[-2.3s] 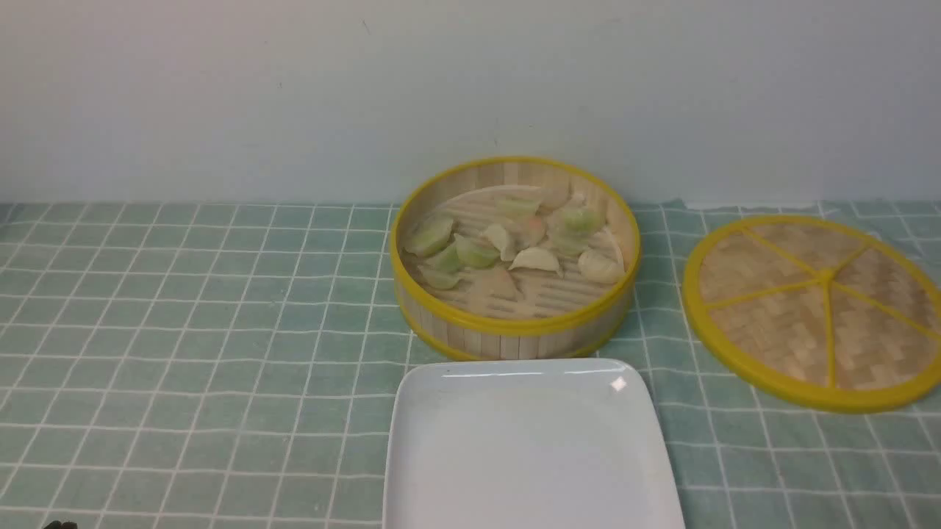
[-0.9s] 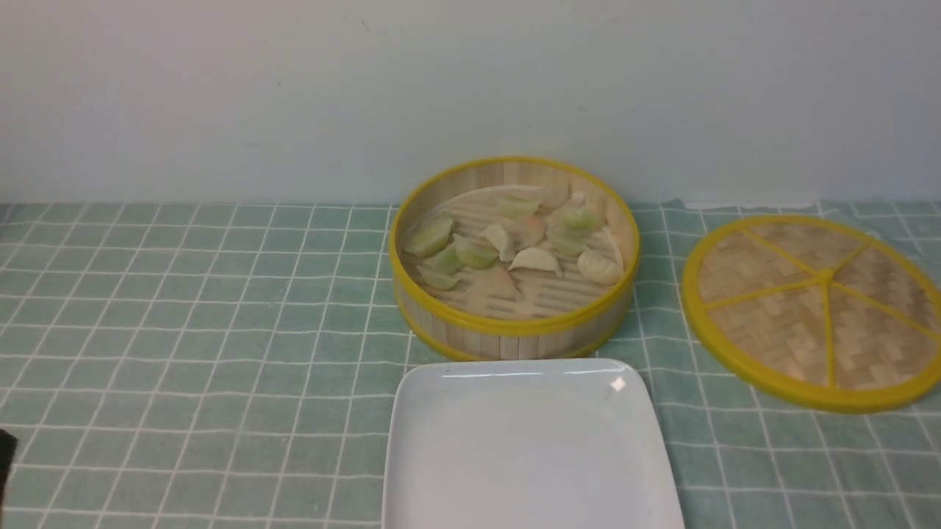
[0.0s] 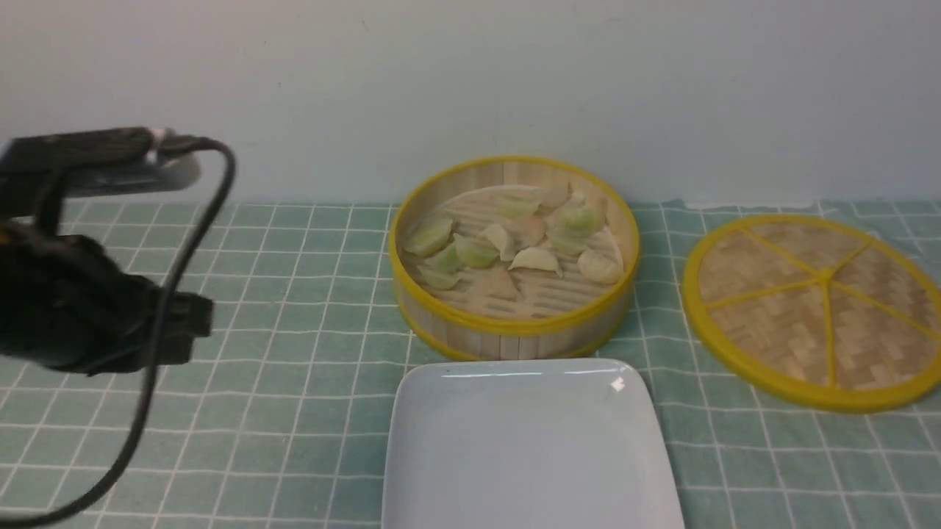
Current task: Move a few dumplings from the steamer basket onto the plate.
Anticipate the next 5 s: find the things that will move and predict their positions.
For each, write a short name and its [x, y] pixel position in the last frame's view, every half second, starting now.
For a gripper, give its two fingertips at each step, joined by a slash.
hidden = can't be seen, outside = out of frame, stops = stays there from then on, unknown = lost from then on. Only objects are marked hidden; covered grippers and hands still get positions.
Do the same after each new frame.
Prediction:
green dumpling: [475, 253] [475, 253] [475, 253] [475, 257] [475, 260] [475, 262] hidden hidden hidden [462, 424] [473, 477]
robot's left gripper: [190, 347]/[190, 347] [392, 250]/[392, 250] [437, 196]/[467, 204] [452, 241]/[482, 248] [466, 232]/[466, 232] [474, 235]/[481, 238] [465, 258]/[491, 277] [465, 265]/[479, 273] [451, 192]/[469, 201] [469, 472]/[485, 485] [470, 420]/[500, 443]
robot's right gripper: outside outside outside outside outside outside outside outside outside [878, 335]/[878, 335] [797, 276]/[797, 276]

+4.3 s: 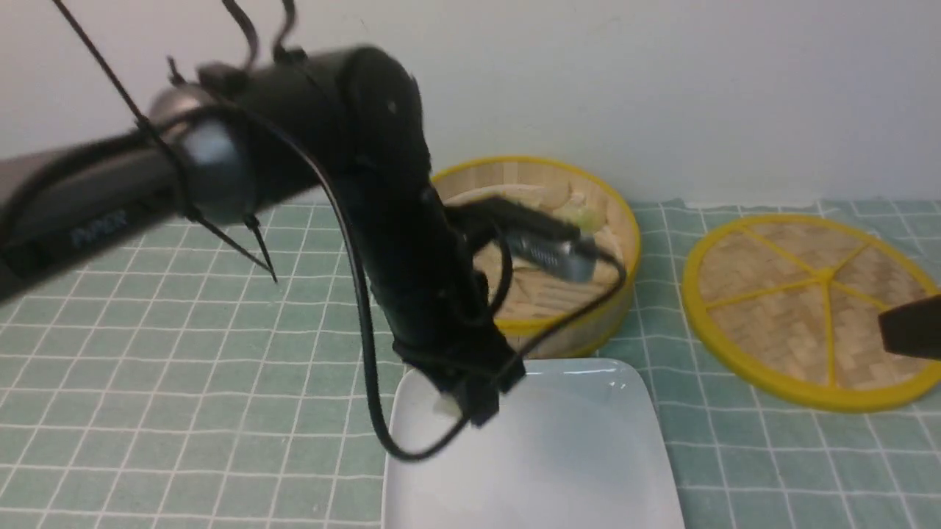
green dumpling: [457, 403] [468, 456] [479, 508] stops
white dumpling: [598, 266] [598, 266] [598, 266] [600, 267] [607, 233] [619, 148] [620, 419] [552, 479] [537, 490] stops
robot's left gripper: [469, 390]/[485, 401] [458, 474]/[492, 501] [428, 348]/[428, 348] [264, 426]/[264, 426] [148, 418]/[148, 418] [136, 407]/[136, 407] [140, 396]/[140, 396] [125, 387]/[125, 387] [135, 351]/[135, 351] [181, 269]/[181, 269] [47, 293]/[47, 293]
robot's right gripper: [895, 332]/[895, 332] [840, 331]/[840, 331] [675, 206]/[676, 205] [566, 226]/[598, 204] [577, 276]/[601, 259] [592, 162]/[608, 155] [590, 404]/[608, 396] [543, 395]/[582, 380] [885, 41]/[885, 41] outside outside

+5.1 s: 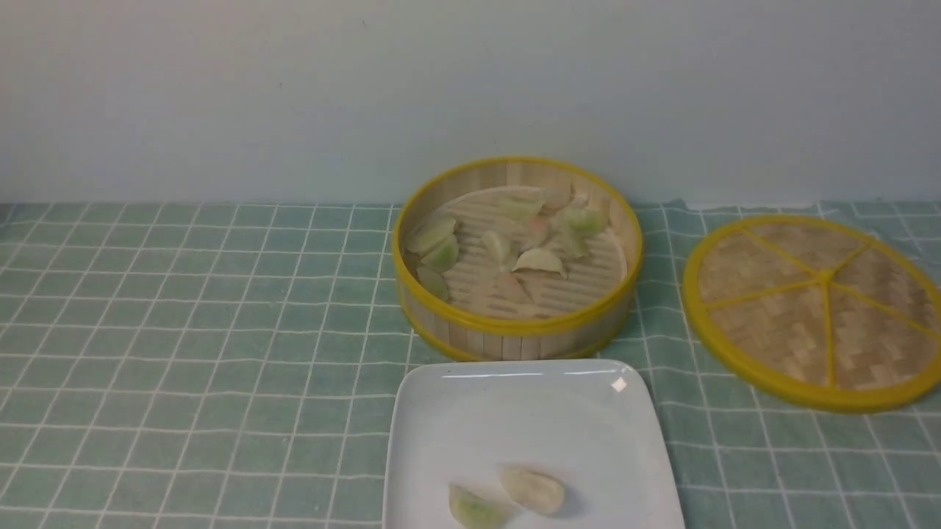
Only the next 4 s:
robot's left gripper: outside outside [64, 528]/[64, 528] outside stops

